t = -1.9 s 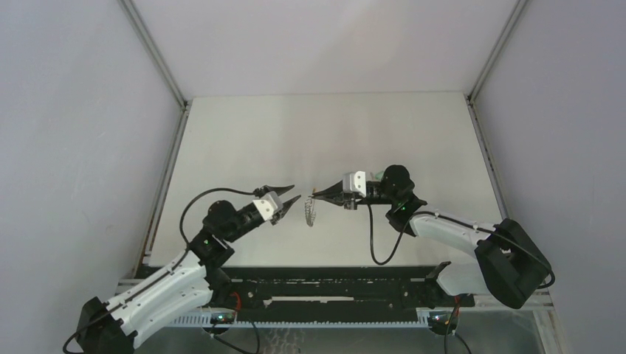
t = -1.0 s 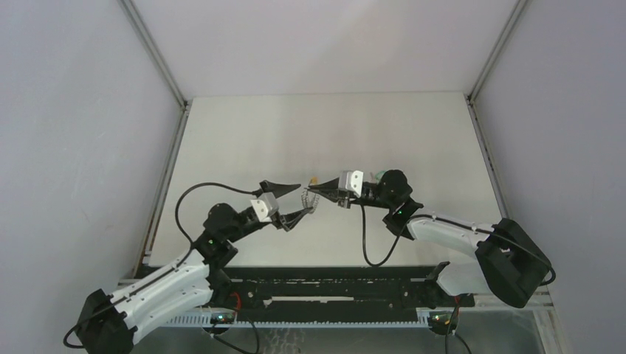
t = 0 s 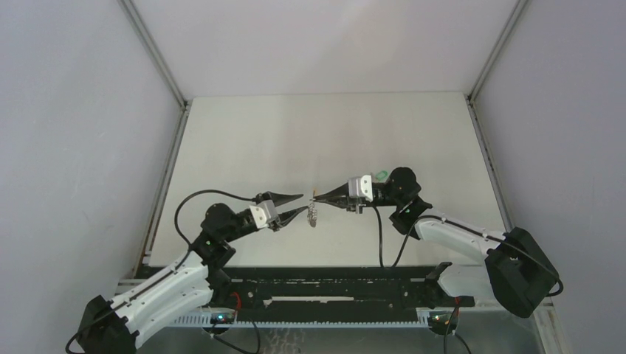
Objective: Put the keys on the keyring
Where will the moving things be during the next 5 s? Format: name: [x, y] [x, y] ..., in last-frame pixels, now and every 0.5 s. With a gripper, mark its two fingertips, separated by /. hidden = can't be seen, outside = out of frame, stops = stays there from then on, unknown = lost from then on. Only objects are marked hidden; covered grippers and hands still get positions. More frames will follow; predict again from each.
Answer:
robot's left gripper: [304, 195]/[308, 205] [307, 200]/[309, 206] [309, 201]/[311, 205] [311, 204]/[311, 204] [312, 205]/[313, 206] [309, 202]/[309, 202] stops
robot's right gripper: [314, 198]/[314, 197] [313, 201]/[313, 200] [313, 203]/[312, 202] [311, 205]/[311, 204] [312, 207]/[312, 206] [314, 208]/[314, 200] [339, 195]/[345, 185] [373, 191]/[384, 190] [372, 198]/[380, 196] stops

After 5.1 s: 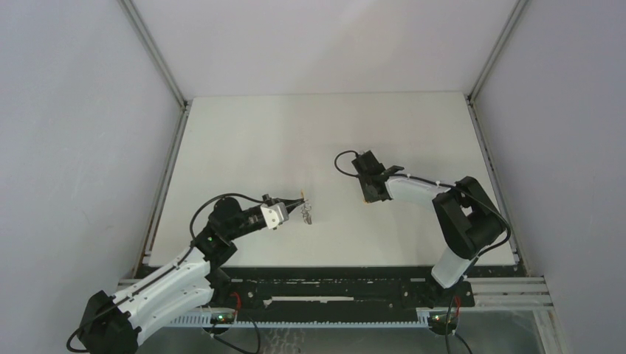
key with yellow tag: [371, 198] [371, 199] [371, 198] [356, 195] [341, 193] [328, 205] [321, 204] [316, 208] stops
robot's right gripper: [373, 197]/[375, 196] [375, 198]/[377, 197] [374, 190]/[375, 190] [354, 174]/[354, 174] [341, 186]/[341, 185] [328, 201]/[328, 200] [322, 201]/[322, 201] [316, 206]/[316, 206] stops

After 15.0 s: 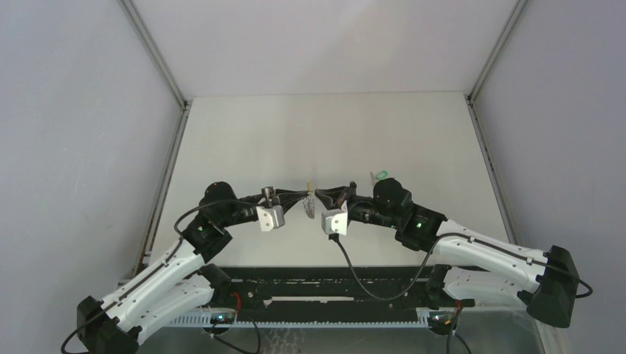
large metal keyring with clips and yellow tab: [309, 202] [309, 205] [308, 207] [308, 210] [308, 212] [307, 212] [297, 204] stops
key with yellow tag: [315, 199] [314, 200] [313, 201] [314, 203] [326, 203] [337, 205] [344, 212] [335, 208] [330, 205] stops
robot's left gripper: [309, 194]/[309, 194] [311, 197]/[311, 197] [309, 198]/[309, 198] [308, 198]/[308, 198] [311, 199]/[311, 199] [308, 199]/[308, 199] [297, 192]/[297, 192] stops
robot's right gripper: [314, 193]/[314, 192] [313, 195]/[313, 194] [312, 195]/[312, 194] [314, 196]/[314, 196] [324, 194]/[324, 193] [338, 200]/[338, 200] [340, 206]/[340, 206] [327, 197]/[328, 197] [324, 195]/[325, 194] stops

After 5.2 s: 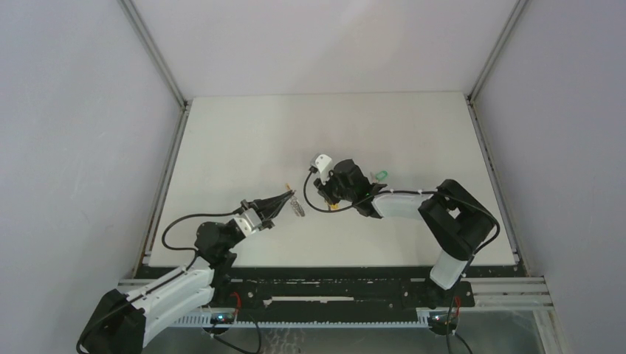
large metal keyring with clips and yellow tab: [295, 202] [297, 202] [299, 208] [302, 214] [301, 216] [303, 215] [309, 204] [328, 210] [331, 216] [327, 216] [327, 212]
robot's left gripper: [293, 191]/[293, 191] [294, 191]/[294, 191] [298, 196]/[298, 196] [301, 202]/[301, 202] [301, 204]/[301, 204] [300, 204]/[300, 204] [292, 191]/[299, 204] [296, 193]/[303, 207] [309, 196]/[313, 210] [314, 198]/[317, 210] [317, 201]/[318, 206]
robot's right gripper: [320, 190]/[323, 186] [320, 178]/[323, 172] [313, 195]/[314, 186] [307, 204]/[307, 197] [303, 204]/[302, 199] [301, 203]/[300, 203] [309, 188]/[309, 187] [327, 202]/[327, 201] stops

